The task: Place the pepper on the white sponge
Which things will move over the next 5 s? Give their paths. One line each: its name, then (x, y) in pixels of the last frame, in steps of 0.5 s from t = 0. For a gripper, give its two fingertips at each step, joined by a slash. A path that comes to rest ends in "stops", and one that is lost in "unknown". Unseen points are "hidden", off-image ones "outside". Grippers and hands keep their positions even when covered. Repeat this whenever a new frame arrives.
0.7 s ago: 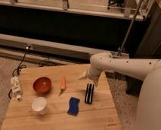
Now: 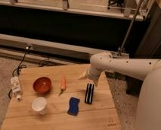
orange pepper with green stem: (63, 84) (63, 84) (63, 84) (63, 84) (63, 84) (63, 84) (63, 84) (64, 84) (69, 90) (73, 100) (72, 108)
robot's right gripper: (79, 79)/(94, 84) (79, 79)/(94, 84) (79, 79)/(94, 84) (77, 78)/(93, 81) (67, 75)/(83, 75) (57, 79)/(73, 78) (56, 84)/(68, 82) (62, 86)/(65, 85) (70, 87)/(71, 87) (73, 101)/(74, 100) (71, 110)/(78, 109)

